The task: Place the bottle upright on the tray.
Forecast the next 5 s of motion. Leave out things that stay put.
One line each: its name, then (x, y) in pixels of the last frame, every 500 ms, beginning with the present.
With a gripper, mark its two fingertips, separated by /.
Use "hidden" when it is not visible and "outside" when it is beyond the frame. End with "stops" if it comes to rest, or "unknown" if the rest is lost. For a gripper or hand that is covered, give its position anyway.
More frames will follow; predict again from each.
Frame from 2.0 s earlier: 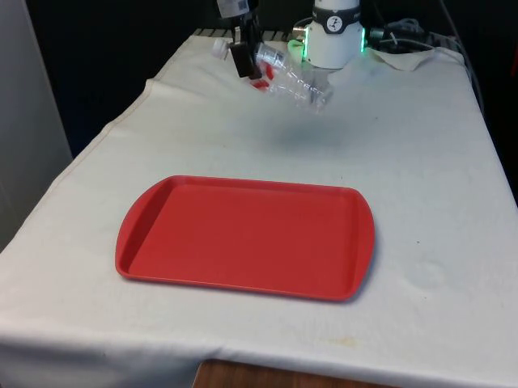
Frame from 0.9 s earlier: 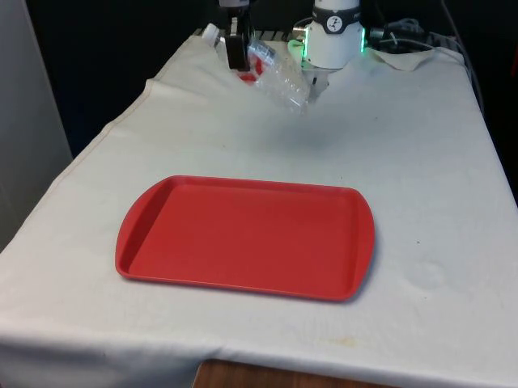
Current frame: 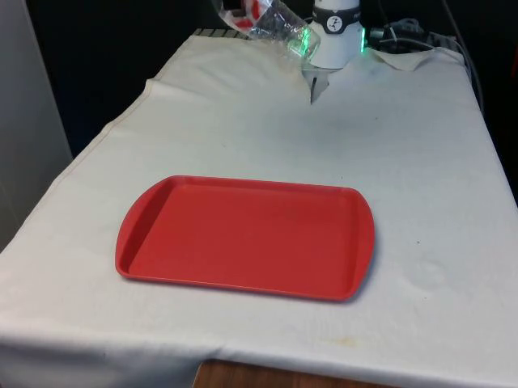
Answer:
clear plastic bottle with white cap: (262, 18) (262, 8) (258, 8) (249, 8) (244, 9) (240, 9) (233, 10) (222, 11) (212, 11) (204, 11) (200, 12)
black two-finger gripper: (239, 16)/(241, 8) (237, 3)/(240, 1) (235, 1)/(236, 0) (227, 2)/(228, 0) (223, 2)/(223, 0) (220, 2)/(219, 0) (218, 2)/(217, 0) outside outside outside outside

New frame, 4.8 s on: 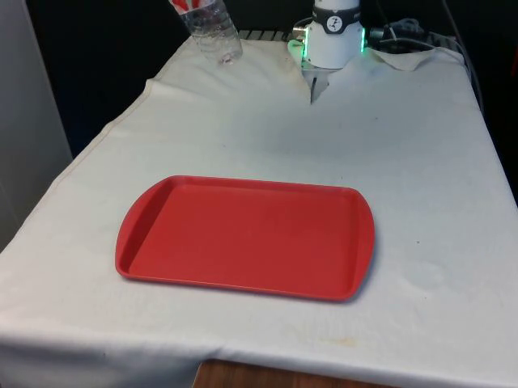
clear plastic bottle with white cap: (200, 11) (201, 14) (205, 18) (209, 22) (211, 24) (210, 26) (206, 29) (201, 34) (195, 39) (192, 42) (190, 44)
black two-finger gripper: outside outside (188, 2)/(185, 0) (190, 4)/(186, 0) (193, 6)/(188, 2) (191, 8)/(186, 2) (187, 11)/(182, 5) (182, 16)/(177, 9) (176, 21)/(171, 14) (173, 24)/(168, 17) (172, 27)/(167, 20)

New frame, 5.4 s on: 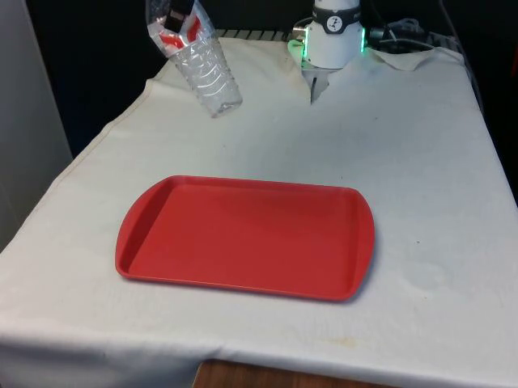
clear plastic bottle with white cap: (189, 46) (188, 50) (188, 53) (189, 55) (189, 56) (189, 59) (190, 61) (190, 64) (191, 68) (193, 72) (196, 77)
black two-finger gripper: (172, 30)/(166, 22) (172, 34)/(166, 26) (174, 38)/(167, 29) (175, 39)/(168, 31) (177, 41)/(168, 33) (178, 43)/(169, 36) (179, 46)/(169, 38) (180, 49)/(170, 41) (182, 52)/(172, 45) (186, 56)/(174, 49) (191, 60)/(178, 54)

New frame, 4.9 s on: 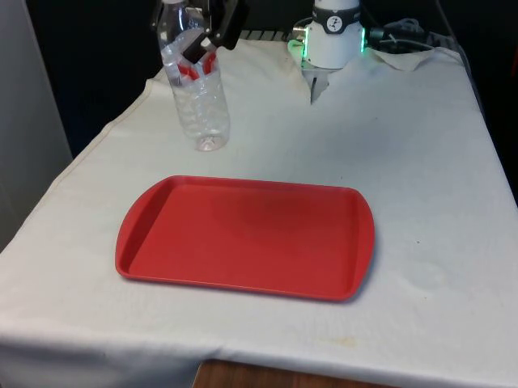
clear plastic bottle with white cap: (194, 76) (203, 82) (212, 87) (220, 93) (236, 108) (247, 124) (253, 139) (257, 150) (261, 161) (263, 168) (265, 174)
black two-finger gripper: (189, 59)/(176, 53) (199, 65)/(186, 60) (210, 72)/(196, 67) (220, 78)/(206, 74) (237, 96)/(222, 92) (249, 113)/(233, 109) (256, 127)/(239, 124) (261, 138)/(243, 136) (264, 150)/(246, 148) (266, 157)/(248, 155) (268, 163)/(250, 161)

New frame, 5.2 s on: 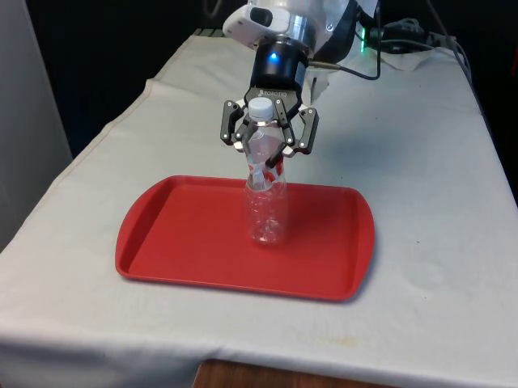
clear plastic bottle with white cap: (265, 176) (264, 180) (262, 184) (261, 187) stops
black two-finger gripper: (269, 166)/(251, 163) (267, 169)/(249, 167) (265, 172)/(248, 170) (265, 175)/(247, 172) (265, 177)/(247, 174) (265, 179)/(248, 176) (288, 183)/(226, 175) (289, 181)/(223, 172) (289, 179)/(223, 171) (287, 161)/(220, 153) (286, 143)/(217, 135)

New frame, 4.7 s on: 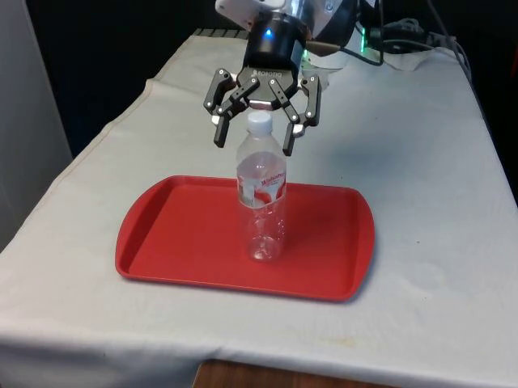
black two-finger gripper: (287, 154)/(219, 145) (286, 135)/(216, 128) (285, 107)/(212, 100) (283, 78)/(208, 72) (280, 49)/(203, 44) (279, 20)/(200, 16) outside outside outside outside outside

